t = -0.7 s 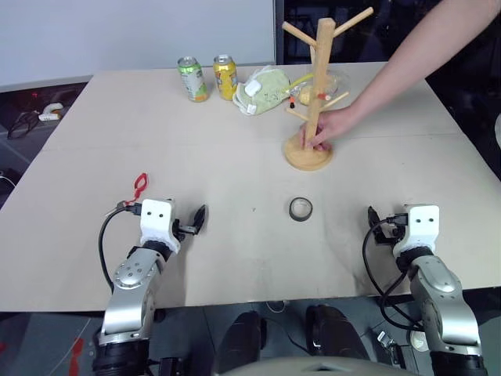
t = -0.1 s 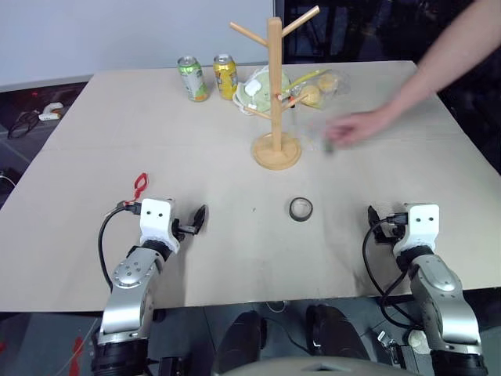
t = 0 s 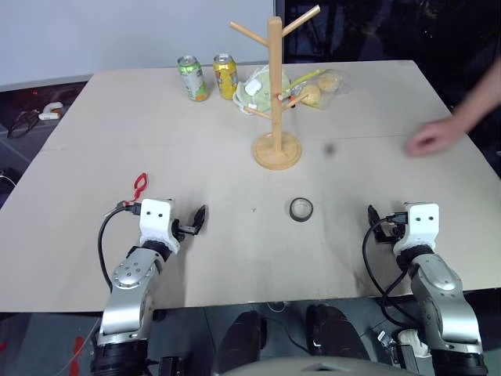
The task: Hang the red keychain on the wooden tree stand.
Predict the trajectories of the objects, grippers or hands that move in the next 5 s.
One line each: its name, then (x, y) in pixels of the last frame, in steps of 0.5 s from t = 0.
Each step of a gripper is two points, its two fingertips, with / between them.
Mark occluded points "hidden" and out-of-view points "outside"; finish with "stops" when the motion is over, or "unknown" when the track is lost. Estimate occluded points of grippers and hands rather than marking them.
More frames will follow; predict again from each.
wooden tree stand: (276, 96) (274, 91) stops
black tape roll: (301, 209) (299, 210) (299, 210) (299, 210) (296, 209) (290, 206) (284, 204) (283, 204) (283, 203) (323, 181) (367, 164)
red keychain with key: (129, 195) (122, 196) (119, 196) (119, 196) hidden hidden hidden (119, 196) (118, 196) hidden hidden
left gripper: (169, 201)/(205, 205) (182, 179)/(212, 194) (218, 177)/(234, 208) (241, 185)/(248, 225) (249, 186)/(254, 227) (258, 182)/(261, 225) (268, 179)/(269, 223) (247, 186)/(252, 228) (246, 185)/(253, 228) (267, 171)/(273, 216) (290, 163)/(293, 208)
right gripper: (369, 205)/(406, 204) (352, 196)/(380, 180) (325, 213)/(332, 180) (306, 236)/(301, 201) (304, 234)/(300, 204) (307, 222)/(305, 195) (310, 211)/(311, 185) (285, 229)/(284, 194) (281, 217)/(280, 202) (318, 188)/(318, 183) (358, 172)/(363, 164)

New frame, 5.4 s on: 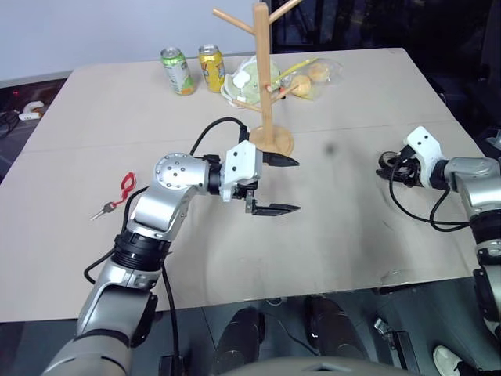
red keychain with key: (117, 196) hidden hidden (121, 193) (121, 194) (128, 189) (179, 145) (272, 101) (269, 99) (269, 100) (272, 105)
left gripper: (300, 164)/(301, 208) (214, 151)/(234, 180) (134, 159)/(170, 171) (107, 188)/(146, 190) (115, 183)/(149, 184) (135, 182)/(141, 181) (182, 140)/(187, 144) (268, 100)/(271, 106) (268, 97)/(271, 102) (260, 91)/(268, 106) (250, 86)/(268, 121)
right gripper: (376, 172)/(386, 161) (331, 179)/(347, 152) (289, 184)/(299, 148) (275, 182)/(282, 143) (278, 181)/(285, 142) (283, 177)/(291, 138) (301, 155)/(318, 118) (325, 134)/(354, 98) (326, 131)/(356, 96) (328, 133)/(359, 98) (329, 133)/(360, 98)

